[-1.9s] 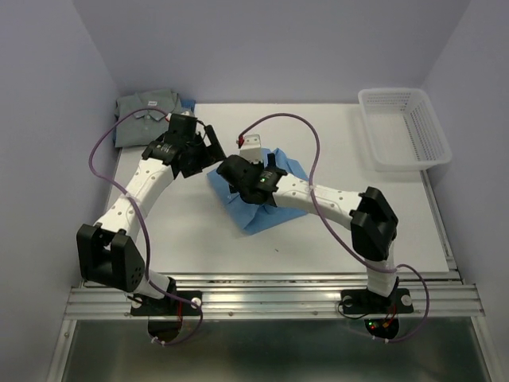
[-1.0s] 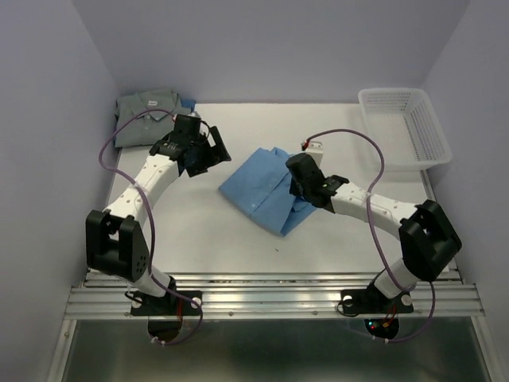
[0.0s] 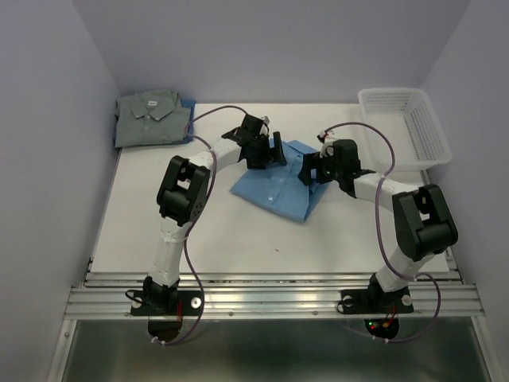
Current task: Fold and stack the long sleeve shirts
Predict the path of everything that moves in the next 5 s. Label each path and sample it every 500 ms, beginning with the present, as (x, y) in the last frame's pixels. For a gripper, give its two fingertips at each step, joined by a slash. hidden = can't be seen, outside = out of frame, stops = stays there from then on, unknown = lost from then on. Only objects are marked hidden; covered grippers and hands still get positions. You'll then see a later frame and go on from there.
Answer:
light blue folded shirt: (282, 181) (278, 175) (279, 174) (280, 174) (281, 174) (281, 174) (282, 173) (288, 174) (298, 179) (301, 180) (301, 177)
robot's left gripper: (266, 167)/(286, 163) (262, 160)/(282, 157) (262, 159)/(282, 157) (262, 158)/(281, 157) (260, 156)/(280, 154) (266, 133)/(287, 131) (270, 145)/(288, 143) (264, 157)/(283, 154) (222, 142)/(245, 135) (206, 184)/(227, 173) (207, 181)/(227, 170)
robot's right gripper: (297, 177)/(316, 171) (299, 185)/(317, 170) (302, 176)/(313, 168) (313, 161)/(313, 161) (313, 168)/(332, 167) (293, 153)/(308, 152) (295, 163)/(310, 168) (300, 161)/(317, 164) (272, 171)/(295, 165) (260, 180)/(284, 174) (272, 173)/(276, 172)

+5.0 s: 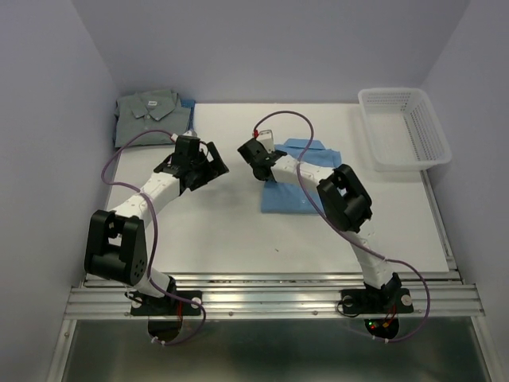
light blue folded shirt: (301, 177) (301, 178) (262, 169) (254, 159) (260, 142) (207, 135) (234, 169) (254, 179) (257, 180) (260, 180) (265, 179)
robot's left gripper: (207, 181)/(227, 170) (206, 181)/(227, 169) (178, 168)/(200, 153) (182, 171)/(204, 157) (187, 169)/(208, 155) (158, 171)/(178, 154) (155, 168)/(175, 151) (173, 168)/(194, 154) (196, 174)/(216, 163) (222, 164)/(225, 163) (232, 153)/(232, 153)
robot's right gripper: (272, 173)/(276, 172) (268, 171)/(268, 171) (236, 146)/(236, 146) (268, 142)/(268, 142) (268, 128)/(268, 128) (211, 108)/(211, 108) (262, 162)/(262, 162) (285, 165)/(288, 172) (283, 144)/(302, 149) (285, 157)/(292, 157) (296, 153)/(296, 153)

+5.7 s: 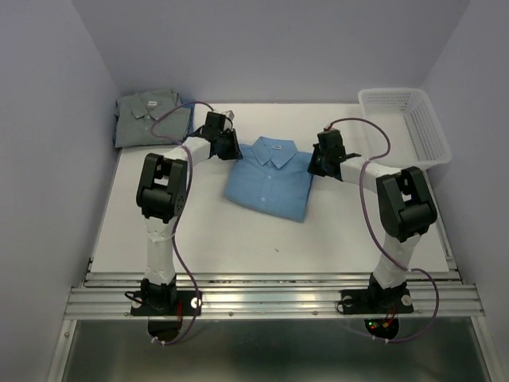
light blue folded shirt: (271, 179) (271, 179) (271, 179) (271, 179) (272, 179) (274, 178) (272, 182) (270, 187) (267, 188) (243, 164) (204, 129)
robot's left gripper: (239, 157)/(241, 156) (225, 139)/(247, 134) (244, 195)/(263, 191) (233, 188)/(255, 183) (181, 185)/(200, 170) (194, 193)/(211, 178) (226, 193)/(239, 180) (233, 188)/(246, 175) (249, 177)/(249, 177) (234, 135)/(234, 135) (195, 107)/(195, 107)
robot's right gripper: (310, 169)/(311, 169) (296, 141)/(317, 146) (286, 154)/(305, 162) (285, 152)/(305, 154) (231, 210)/(242, 187) (247, 200)/(247, 200) (244, 201)/(244, 201) (243, 206)/(243, 206) (242, 208)/(242, 207) (252, 203)/(268, 180) (286, 180)/(311, 166)

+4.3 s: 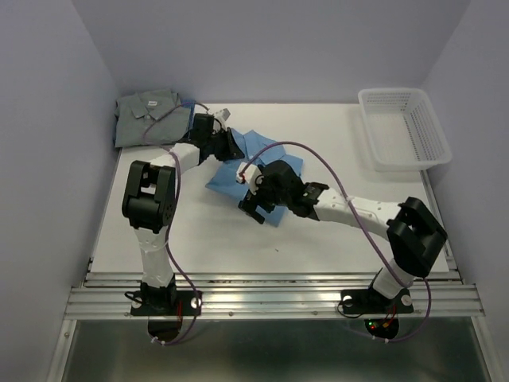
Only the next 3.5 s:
light blue folded shirt: (256, 176) (217, 139) (177, 109) (181, 99) (167, 106) (159, 110) stops
robot's left gripper: (242, 155)/(242, 155) (210, 116)/(210, 116) (172, 88)/(172, 88) (174, 79)/(174, 79) (149, 92)/(149, 92) (116, 91)/(141, 86) (90, 71)/(117, 60) (163, 160)/(185, 145)
robot's right gripper: (245, 214)/(256, 190) (276, 186)/(300, 170) (288, 177)/(315, 164) (289, 177)/(315, 164) (283, 174)/(309, 161) (283, 173)/(310, 163) (300, 162)/(328, 161) (320, 171)/(346, 181)

